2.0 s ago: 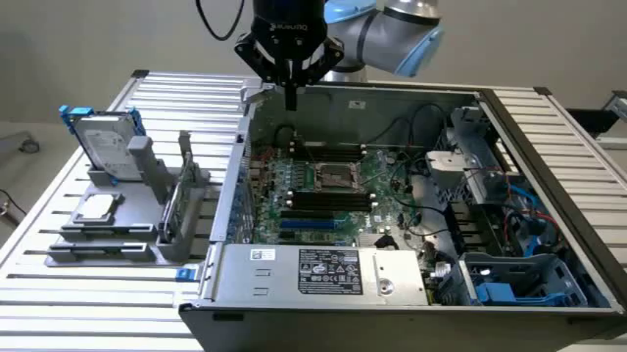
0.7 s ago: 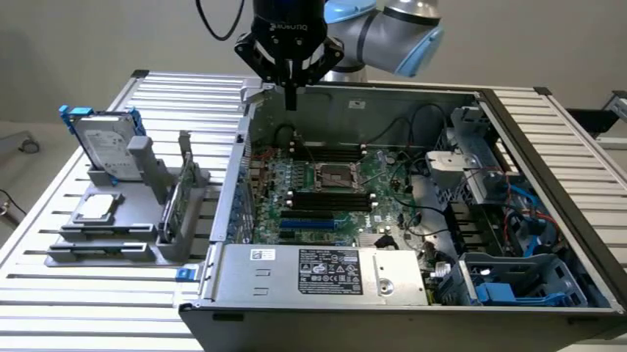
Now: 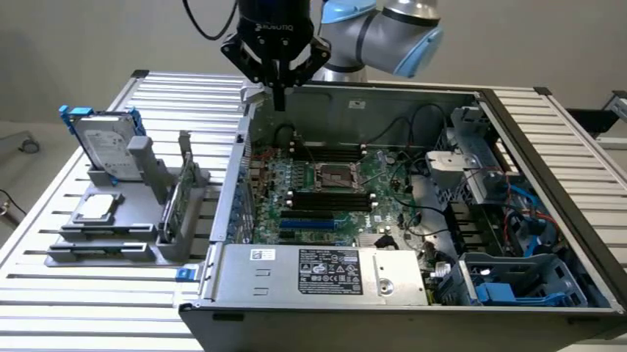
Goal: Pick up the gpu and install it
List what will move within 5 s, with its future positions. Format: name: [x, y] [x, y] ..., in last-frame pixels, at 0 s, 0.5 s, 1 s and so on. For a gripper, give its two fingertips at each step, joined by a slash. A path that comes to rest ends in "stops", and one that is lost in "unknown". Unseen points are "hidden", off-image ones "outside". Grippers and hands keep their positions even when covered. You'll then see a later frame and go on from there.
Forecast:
gripper: [279, 107]/[279, 107] [262, 107]/[262, 107] [246, 109]/[245, 109] [229, 111]/[228, 111] [212, 113]/[211, 113] [195, 116]/[194, 116] [177, 118]/[177, 118] [160, 120]/[159, 120] [143, 122]/[143, 122] stops

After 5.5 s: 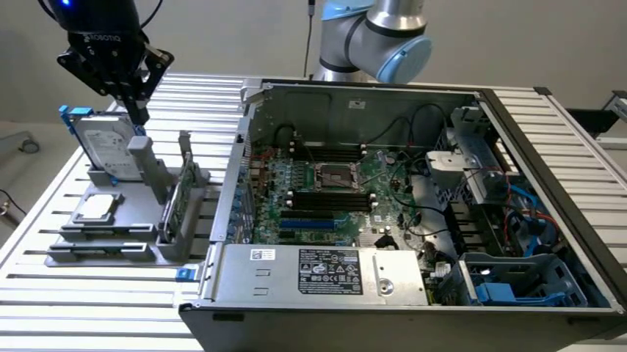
gripper: [142, 122]/[142, 122] [143, 122]/[141, 122] [151, 122]/[132, 121] [155, 126]/[131, 125] [158, 131]/[134, 130] [160, 135]/[136, 136] [164, 140]/[140, 141] [169, 145]/[146, 146] [173, 150]/[150, 150] [174, 155]/[152, 155] [176, 160]/[154, 160]

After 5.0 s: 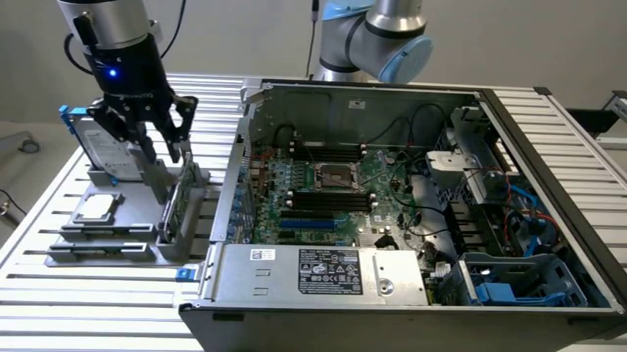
gripper: [176, 160]/[154, 160] [178, 164]/[156, 165] [180, 169]/[158, 170] [181, 173]/[160, 174] [183, 178]/[162, 179] [185, 182]/[164, 183] [186, 187]/[165, 188] [187, 192]/[166, 193] stops

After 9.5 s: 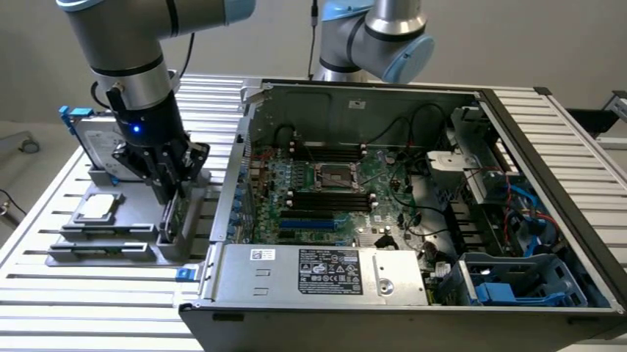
green graphics card: [177, 200] [177, 199] [177, 198] [175, 197] [174, 193] [172, 189] [170, 183] [165, 174] [161, 163] [159, 152] [163, 141]
gripper: [183, 193]/[172, 193] [183, 192]/[172, 192] [182, 190]/[171, 189] [181, 186]/[170, 185] [179, 181]/[168, 181] [177, 176]/[166, 175] [174, 168]/[163, 168] [171, 157]/[159, 157] [166, 146]/[154, 146] [163, 134]/[150, 134] [168, 121]/[154, 121]

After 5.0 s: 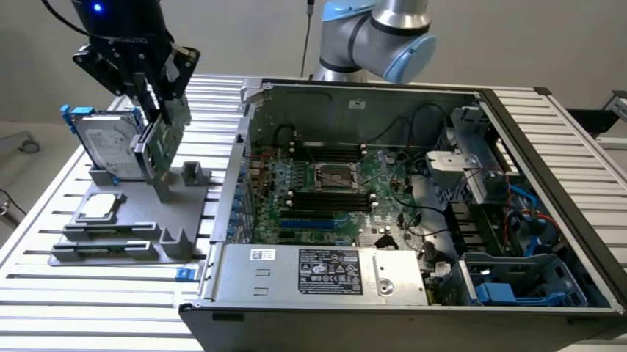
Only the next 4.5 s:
green graphics card: [163, 141] [174, 126] [187, 116] [203, 113] [218, 109] [234, 106] [250, 105] [270, 110] [290, 116] [309, 122]
gripper: [168, 121]/[154, 121] [178, 107]/[164, 107] [191, 93]/[177, 92] [205, 79]/[191, 78] [223, 76]/[208, 76] [241, 77]/[226, 76] [259, 80]/[245, 79] [277, 86]/[264, 85] [296, 93]/[282, 92] [314, 100]/[300, 99]

